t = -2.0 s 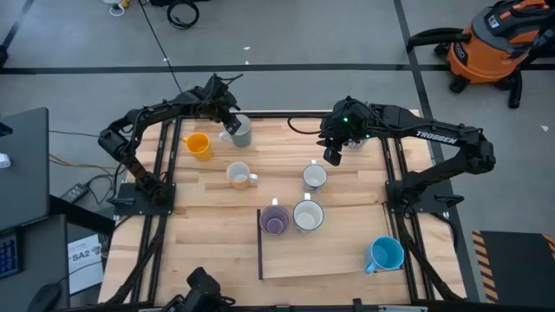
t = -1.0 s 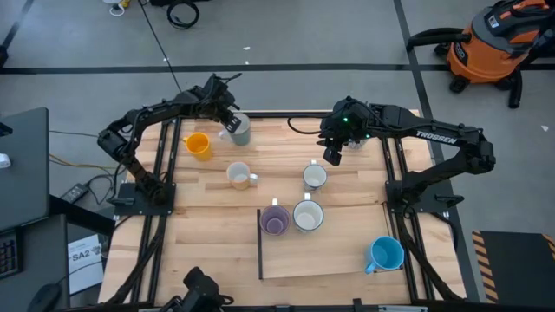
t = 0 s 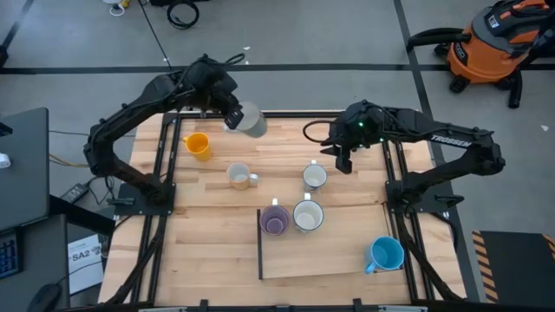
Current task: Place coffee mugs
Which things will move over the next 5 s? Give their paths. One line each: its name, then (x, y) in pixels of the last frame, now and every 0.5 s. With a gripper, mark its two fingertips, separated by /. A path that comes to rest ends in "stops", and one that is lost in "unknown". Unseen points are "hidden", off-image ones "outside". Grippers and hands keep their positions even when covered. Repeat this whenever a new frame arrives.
teal mug with white interior: (250, 120) (255, 163) (261, 206) (258, 237) (265, 250) (273, 263) (275, 260) (276, 254) stops
robot's left gripper: (240, 106)/(242, 108) (254, 141)/(255, 142) (253, 187)/(254, 188) (249, 217)/(249, 218) (258, 245)/(259, 247) (262, 248)/(264, 249) (262, 245)/(263, 246) (266, 240)/(268, 241) stops
robot's right gripper: (320, 153)/(321, 147) (322, 161)/(322, 155) (322, 158)/(322, 152) (321, 157)/(321, 151) (320, 157)/(321, 151) (320, 157)/(321, 151) (320, 157)/(321, 151) (321, 167)/(321, 160) (330, 215)/(326, 207) (316, 249)/(311, 241) (304, 276)/(298, 269)

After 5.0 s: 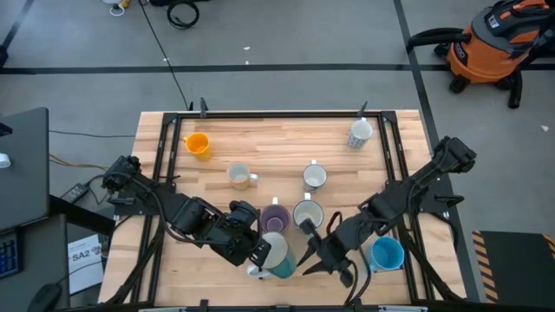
robot's left gripper: (263, 241)/(265, 242) (263, 243)/(264, 244) (264, 243)/(265, 245) (264, 246)/(267, 248) (265, 248)/(267, 250) stops
robot's right gripper: (304, 276)/(298, 269) (302, 291)/(297, 284) (297, 288)/(292, 280) (297, 287)/(293, 279) (297, 285)/(293, 277) (298, 283)/(294, 276) stops

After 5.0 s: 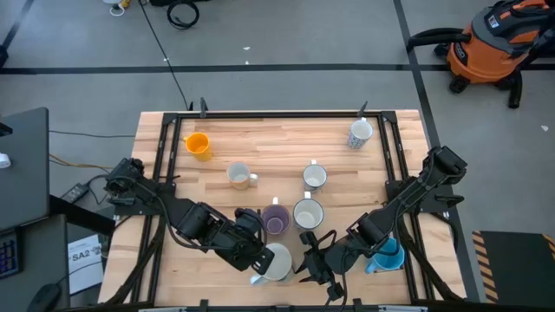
robot's left gripper: (265, 251)/(267, 253) (265, 251)/(269, 254) (265, 251)/(270, 255) (266, 249)/(271, 253) (265, 249)/(270, 253) (263, 247)/(268, 251) (249, 267)/(254, 272) (256, 276)/(260, 281) (262, 274)/(266, 279) (261, 267)/(266, 271) (254, 280)/(258, 285)

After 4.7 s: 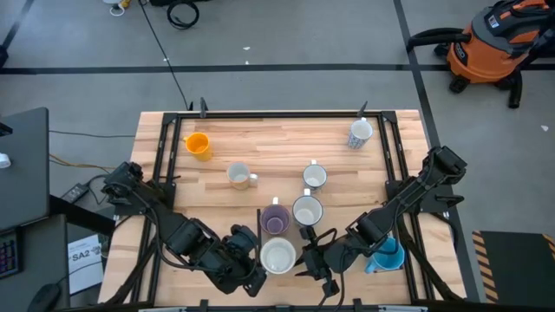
blue floral mug with dark rim: (315, 178) (315, 178) (315, 178) (315, 178) (315, 178) (315, 178) (315, 178) (315, 178) (315, 178) (316, 175) (322, 163)
robot's left gripper: (261, 268)/(265, 272) (252, 280)/(255, 287) (239, 220)/(240, 227) (211, 146)/(212, 153) (224, 158)/(224, 164) (233, 157)/(234, 163) stops
robot's right gripper: (295, 275)/(293, 267) (309, 279)/(304, 271) (309, 235)/(306, 226) (304, 150)/(305, 144) (316, 146)/(319, 141) (326, 160)/(330, 156) (323, 167)/(328, 165) (322, 172)/(327, 170) (322, 171)/(326, 169) (321, 176)/(323, 175) (326, 158)/(327, 158)

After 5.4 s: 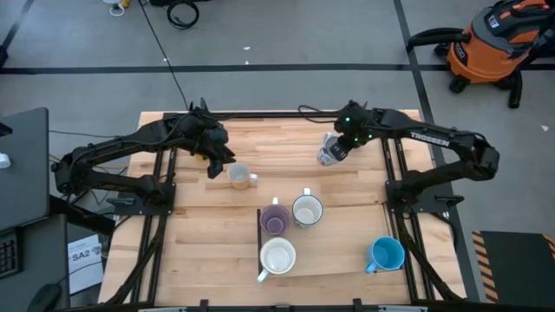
blue floral mug with dark rim: (331, 150) (339, 158) (338, 171) stops
robot's right gripper: (336, 146)/(337, 145) (341, 153)/(341, 151) (336, 163)/(336, 161) (334, 163)/(334, 161) (333, 164)/(332, 158) (333, 163)/(332, 156) (342, 150)/(342, 143) (352, 150)/(358, 148) (351, 158)/(359, 159) (349, 163)/(356, 163) (343, 169)/(351, 169)

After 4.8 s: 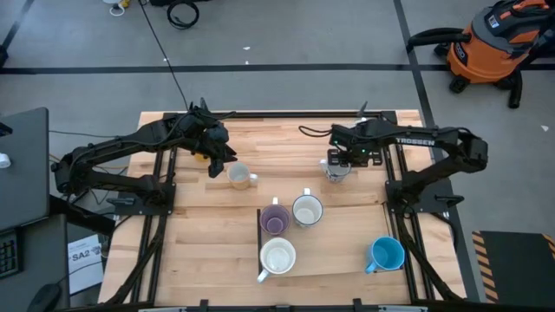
blue floral mug with dark rim: (337, 168) (336, 169) (336, 171) (339, 158) (342, 147) (344, 179) (337, 232) (325, 258) (318, 260) (316, 258) (315, 257)
robot's right gripper: (344, 167)/(351, 167) (343, 172)/(350, 172) (345, 172)/(347, 172) (356, 162)/(358, 161) (346, 140)/(347, 139) (353, 169)/(354, 168) (342, 224)/(343, 222) (328, 247)/(329, 245) (323, 249)/(323, 247) (320, 244)/(321, 242) (319, 243)/(320, 241)

